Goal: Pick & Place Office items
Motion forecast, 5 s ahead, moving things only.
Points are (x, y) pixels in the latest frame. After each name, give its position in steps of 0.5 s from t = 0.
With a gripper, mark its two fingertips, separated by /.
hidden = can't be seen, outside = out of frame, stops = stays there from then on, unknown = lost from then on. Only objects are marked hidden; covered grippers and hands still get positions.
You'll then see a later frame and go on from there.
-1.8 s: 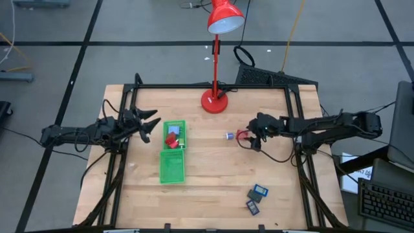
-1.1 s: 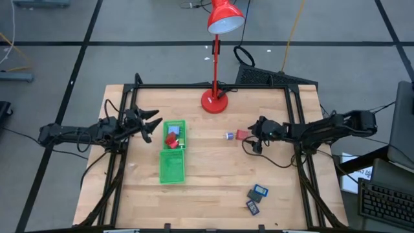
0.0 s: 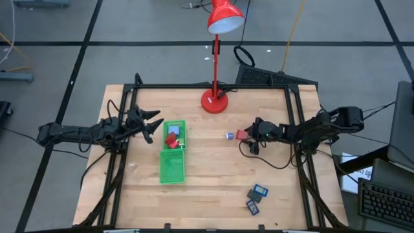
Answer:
small red box: (242, 135) (242, 135) (242, 135) (241, 136) (241, 136) (239, 133) (237, 130) (234, 131) (231, 129) (228, 129) (224, 130)
robot's left gripper: (161, 111)/(164, 119) (161, 111)/(164, 119) (161, 111)/(164, 119) (161, 111)/(164, 119) (161, 111)/(164, 119) (161, 112)/(164, 119) (163, 114)/(167, 121) (164, 114)/(168, 121) (169, 120)/(172, 124) (178, 124)/(180, 127) (191, 128)/(194, 134)
robot's right gripper: (241, 141)/(244, 131) (241, 140)/(243, 131) (241, 140)/(243, 132) (241, 141)/(243, 133) (241, 141)/(242, 133) (239, 138)/(240, 130) (237, 135)/(238, 127) (235, 136)/(235, 127) (231, 134)/(231, 124) (227, 133)/(227, 123) (221, 137)/(221, 127)

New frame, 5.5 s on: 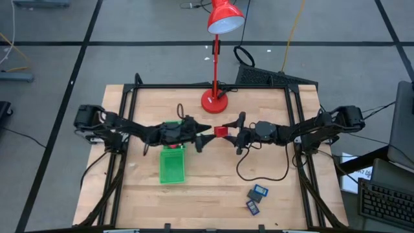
small red box: (221, 131) (221, 131) (221, 131) (221, 131) (211, 129) (200, 127) (189, 124) (183, 127) (178, 132) stops
robot's left gripper: (211, 127)/(216, 135) (220, 128)/(225, 135) (220, 129)/(224, 134) (220, 129)/(224, 134) (220, 128)/(222, 132) (207, 124)/(209, 128) (190, 121)/(193, 125) (175, 131)/(177, 134) stops

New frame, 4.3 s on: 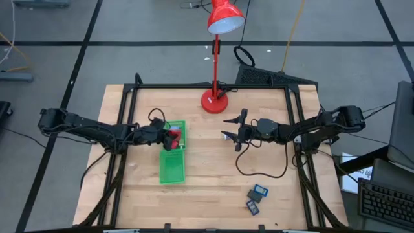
robot's left gripper: (174, 132)/(177, 135) (174, 132)/(177, 135) (173, 131)/(179, 136) (172, 128)/(178, 134) (165, 125)/(172, 129) (169, 121)/(175, 125) (174, 115)/(179, 121) stops
robot's right gripper: (221, 130)/(223, 121) (221, 130)/(223, 121) (221, 130)/(223, 121) (221, 131)/(223, 121) (221, 131)/(223, 121) (223, 131)/(224, 122) (228, 137)/(229, 128) (227, 141)/(228, 130) (227, 146)/(227, 136) (226, 144)/(227, 135) (227, 140)/(228, 135)

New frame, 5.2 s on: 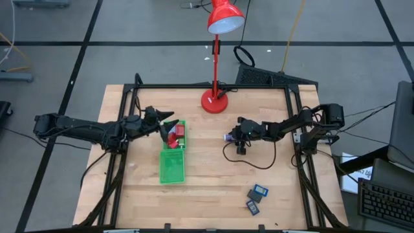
small blue bottle with white cap: (228, 138) (228, 134) (226, 135) (224, 137) (223, 138) (223, 139) (223, 139) (223, 138) (221, 136) (213, 129) (186, 128)
robot's left gripper: (174, 112)/(179, 120) (174, 113)/(179, 120) (181, 117)/(184, 126) (196, 129)/(197, 140) (215, 133)/(216, 145) (220, 134)/(221, 145) (221, 132)/(222, 143) (221, 134)/(221, 141) (220, 132)/(221, 138) (211, 127)/(213, 133) (183, 126)/(185, 131)
robot's right gripper: (227, 140)/(228, 135) (227, 137)/(227, 132) (225, 137)/(225, 131) (223, 141)/(223, 135) (223, 142)/(223, 136) (223, 142)/(222, 136) (223, 143)/(222, 136) (223, 142)/(222, 136) (223, 143)/(223, 134) (225, 143)/(226, 131) (230, 132)/(231, 121)

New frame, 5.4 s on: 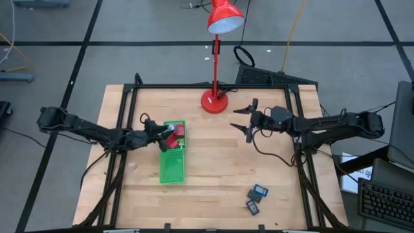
small blue box: (261, 190) (261, 190) (261, 190) (261, 190) (261, 190) (261, 190) (262, 191) (263, 191) (263, 190) (252, 167) (236, 160)
robot's left gripper: (171, 127)/(173, 130) (168, 127)/(172, 132) (168, 124)/(171, 128) (174, 125)/(176, 130) (164, 130)/(164, 139) (162, 125)/(163, 132) (162, 125)/(163, 132) (162, 125)/(163, 132) (162, 125)/(163, 132) (162, 123)/(163, 132) (172, 144)/(169, 155)
robot's right gripper: (230, 123)/(232, 112) (230, 123)/(233, 112) (230, 123)/(233, 112) (231, 125)/(233, 114) (238, 165)/(233, 154) (250, 183)/(248, 171) (260, 194)/(260, 184) (263, 196)/(264, 186) (263, 188)/(263, 182) (251, 171)/(252, 164) (234, 163)/(235, 155)

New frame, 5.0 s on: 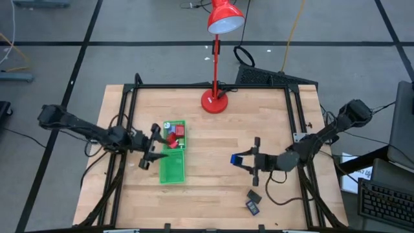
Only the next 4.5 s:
small blue box: (236, 160) (232, 172) (232, 175) (231, 172) (231, 172) (230, 170) stops
robot's left gripper: (172, 144)/(169, 155) (193, 156)/(190, 168) (222, 163)/(218, 175) (225, 160)/(223, 172) (224, 170)/(220, 181) (223, 157)/(223, 174) (234, 164)/(234, 182) (238, 163)/(238, 179) (237, 166)/(238, 175) (236, 167)/(236, 175)
robot's right gripper: (234, 163)/(235, 155) (232, 178)/(229, 170) (231, 180)/(229, 172) (231, 179)/(229, 170) (230, 175)/(228, 167) (229, 174)/(227, 166) (229, 175)/(227, 166) (229, 175)/(227, 166) (229, 175)/(227, 166) (230, 174)/(228, 162)

